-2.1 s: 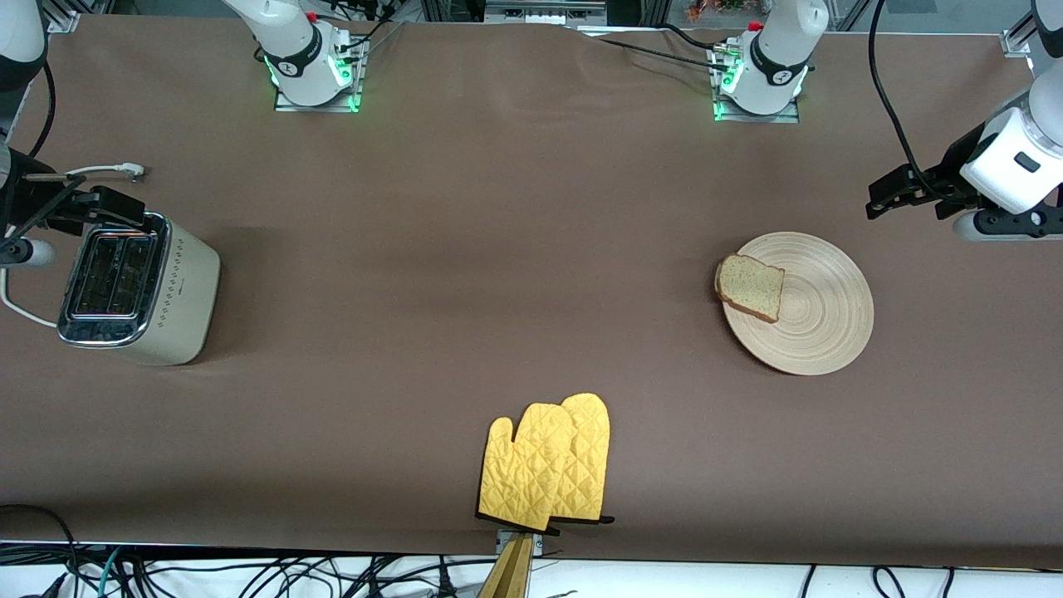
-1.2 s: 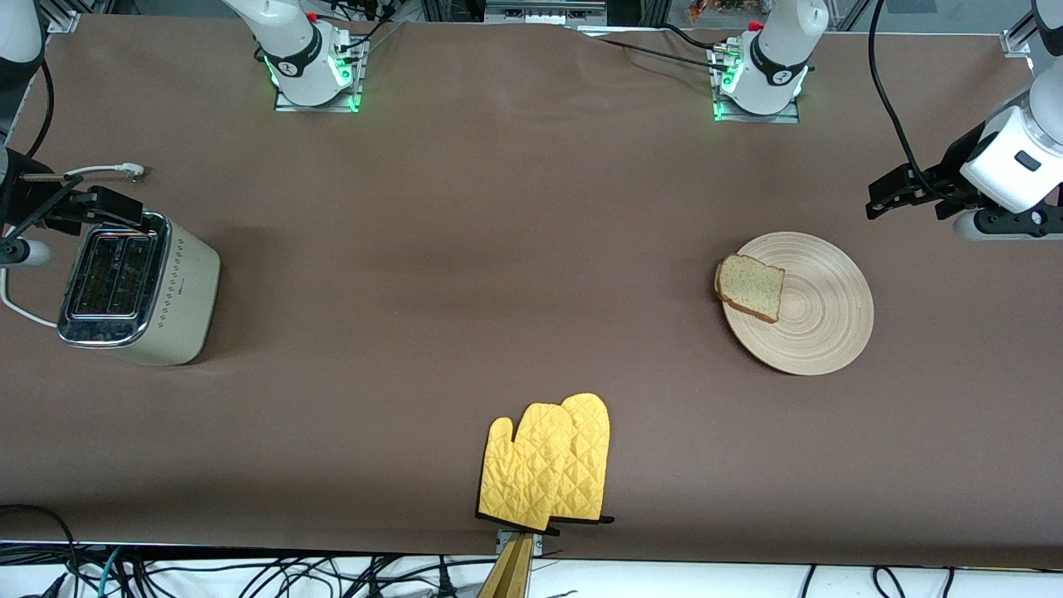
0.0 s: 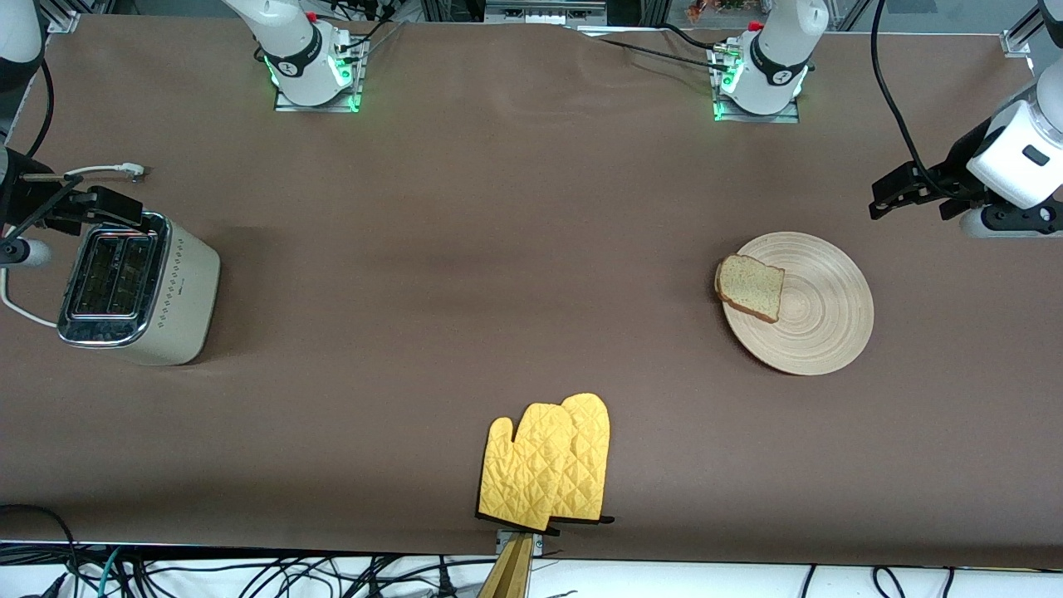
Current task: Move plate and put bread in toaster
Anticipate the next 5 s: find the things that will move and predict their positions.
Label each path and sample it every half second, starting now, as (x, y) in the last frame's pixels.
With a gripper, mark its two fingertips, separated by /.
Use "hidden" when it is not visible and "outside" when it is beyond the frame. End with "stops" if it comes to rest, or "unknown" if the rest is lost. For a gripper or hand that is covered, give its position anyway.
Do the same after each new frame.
robot's left gripper: (874, 212)/(939, 212) (874, 212)/(938, 212) (874, 212)/(938, 212) (874, 212)/(938, 212) (872, 214)/(936, 214) (877, 232)/(937, 229) (873, 254)/(925, 246) (895, 271)/(938, 271) (891, 284)/(917, 293) (867, 289)/(880, 301) (854, 288)/(864, 303)

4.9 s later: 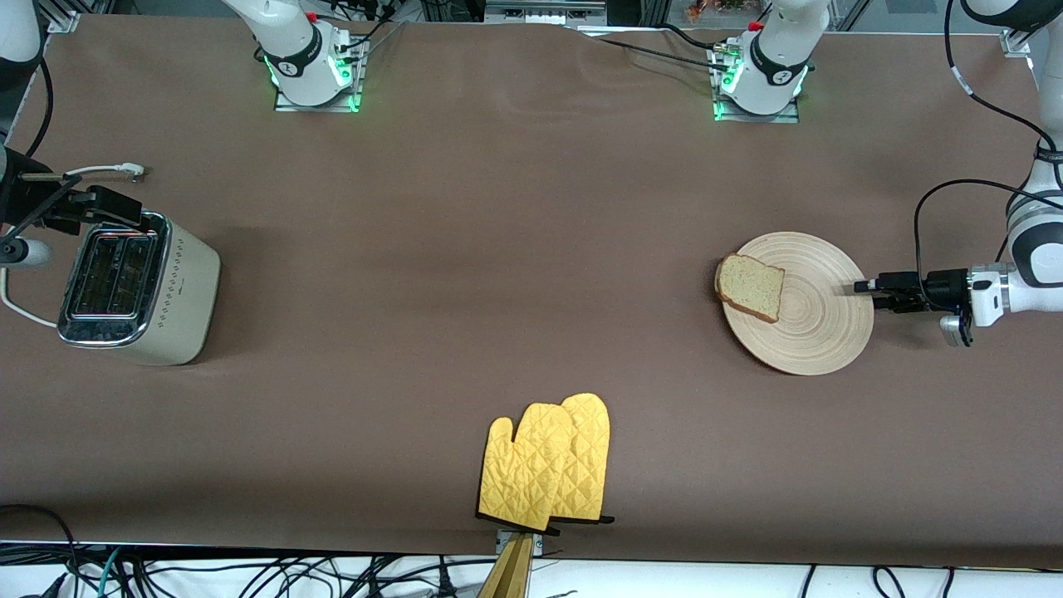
round wooden plate: (797, 302) (797, 302) (797, 302) (797, 301) (793, 301) (763, 301) (733, 304) (692, 299) (604, 299) (538, 293) (527, 295)
slice of bread: (751, 287) (751, 287) (751, 284) (751, 280) (748, 277) (721, 274) (693, 272) (652, 266) (567, 265) (504, 261) (492, 265)
robot's left gripper: (855, 288)/(866, 303) (842, 289)/(851, 303) (836, 292)/(840, 299) (836, 293)/(837, 296) (833, 294)/(835, 296) (807, 298)/(807, 301) (782, 304)/(782, 306) (741, 302)/(741, 304) (641, 305)/(642, 307) (579, 295)/(582, 297) (576, 296)/(578, 298)
robot's right gripper: (81, 229)/(144, 227) (88, 232)/(150, 231) (99, 240)/(160, 238) (104, 242)/(164, 241) stops

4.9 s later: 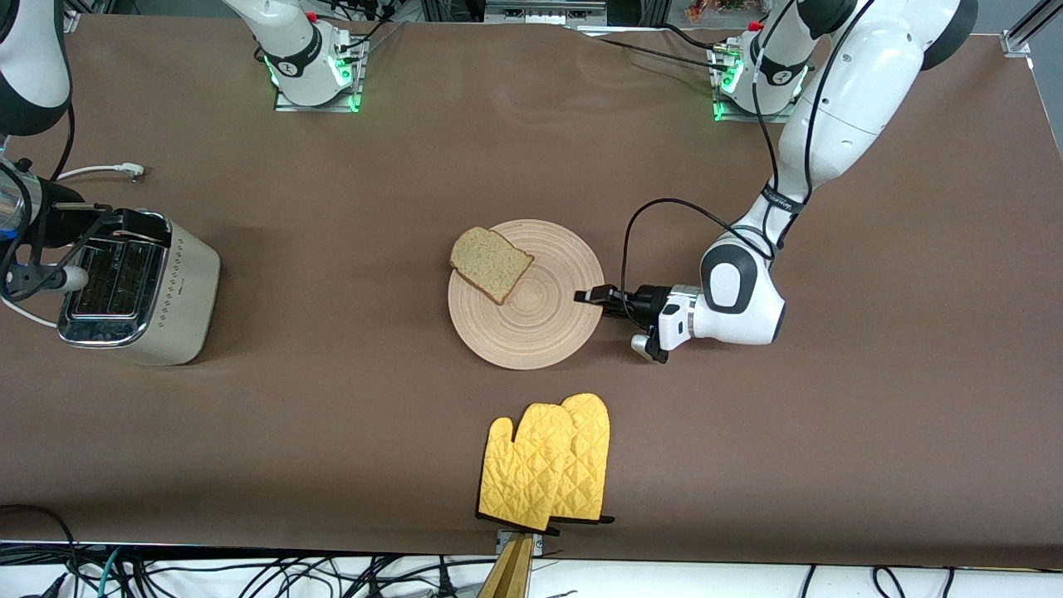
robot's left gripper: (575, 295)/(578, 297) (577, 298)/(580, 300) (588, 304)/(604, 314) (668, 306)/(692, 320) (725, 239)/(772, 255) (835, 194)/(894, 206) (886, 185)/(949, 189) (878, 189)/(944, 189) (885, 190)/(951, 189) (901, 204)/(970, 203) (895, 210)/(962, 210)
robot's right gripper: (107, 243)/(167, 241) (171, 254)/(224, 249) (297, 278)/(345, 284) (361, 276)/(403, 295) (422, 261)/(459, 285) (446, 249)/(483, 272) (453, 231)/(490, 253) (449, 229)/(486, 252) (460, 239)/(479, 250) (465, 243)/(476, 250) (457, 239)/(483, 255)

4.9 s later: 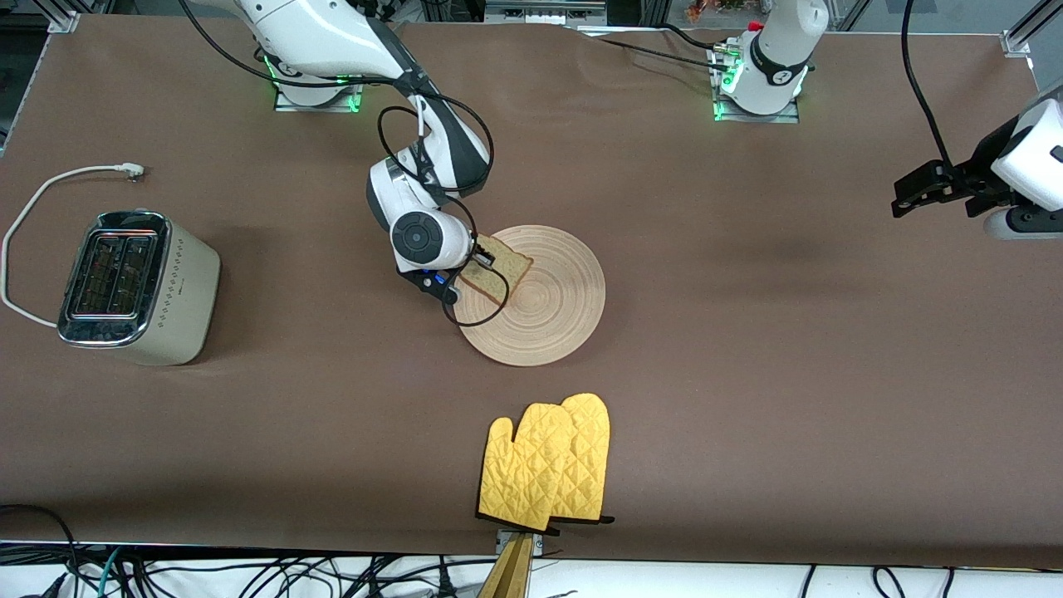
robot's right gripper: (460, 241)/(480, 253) (455, 239)/(485, 257) (456, 239)/(485, 257) (457, 240)/(484, 257) (457, 241)/(484, 258) (458, 242)/(484, 259) (459, 244)/(484, 259) (463, 248)/(482, 260) (469, 251)/(477, 257) (473, 255)/(474, 255) (476, 265)/(478, 266)

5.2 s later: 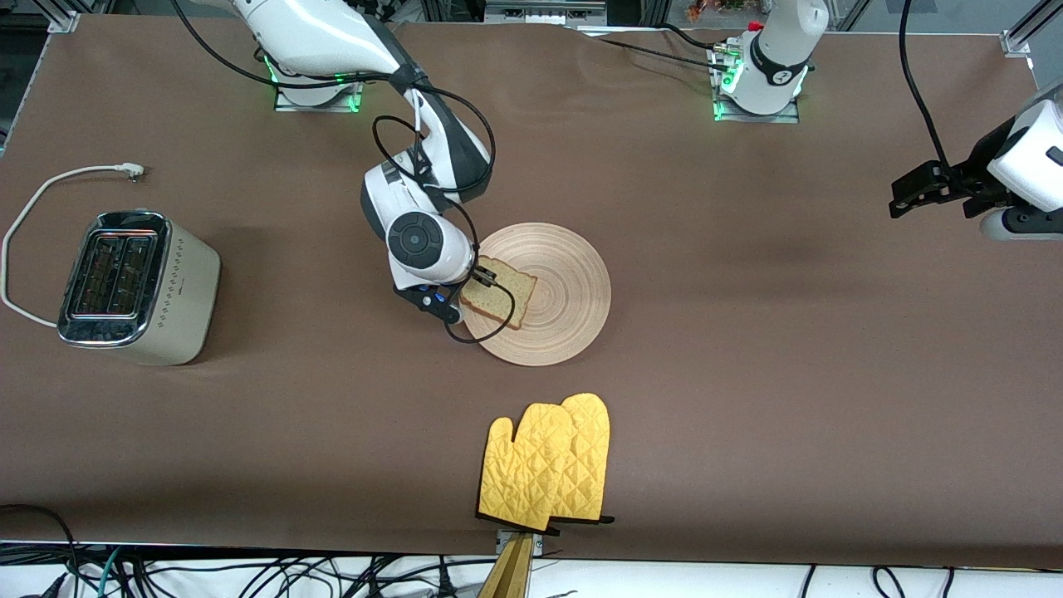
slice of bread: (497, 291) (464, 304) (390, 305) (248, 267) (177, 264) (109, 262) (76, 265) (98, 275) (107, 279) (113, 280) (120, 278)
robot's right gripper: (471, 269)/(472, 270) (441, 278)/(443, 279) (362, 279)/(364, 279) (216, 245)/(218, 245) (66, 216)/(69, 216) (33, 232)/(36, 232) (31, 243)/(33, 243) (63, 259)/(65, 259) (82, 271)/(84, 271) (95, 277)/(100, 277) (75, 281)/(118, 284)

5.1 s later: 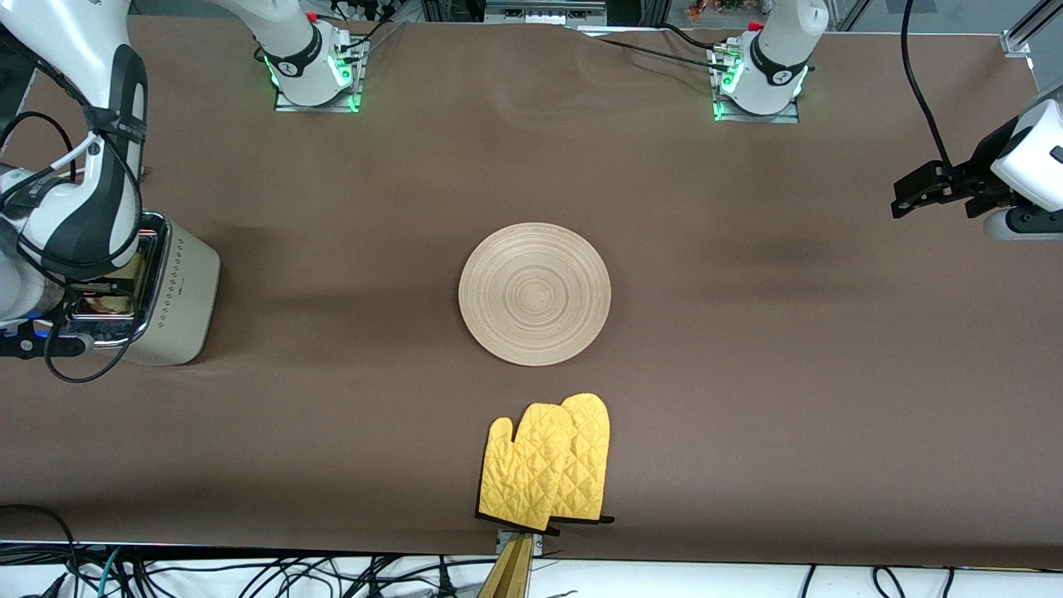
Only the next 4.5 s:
robot's right gripper: (70, 283)/(121, 286) (53, 288)/(121, 291) (54, 287)/(120, 290) (116, 286)/(179, 280) (122, 285)/(180, 277) (49, 261)/(120, 250) (86, 237)/(152, 232) (78, 232)/(143, 229) stops

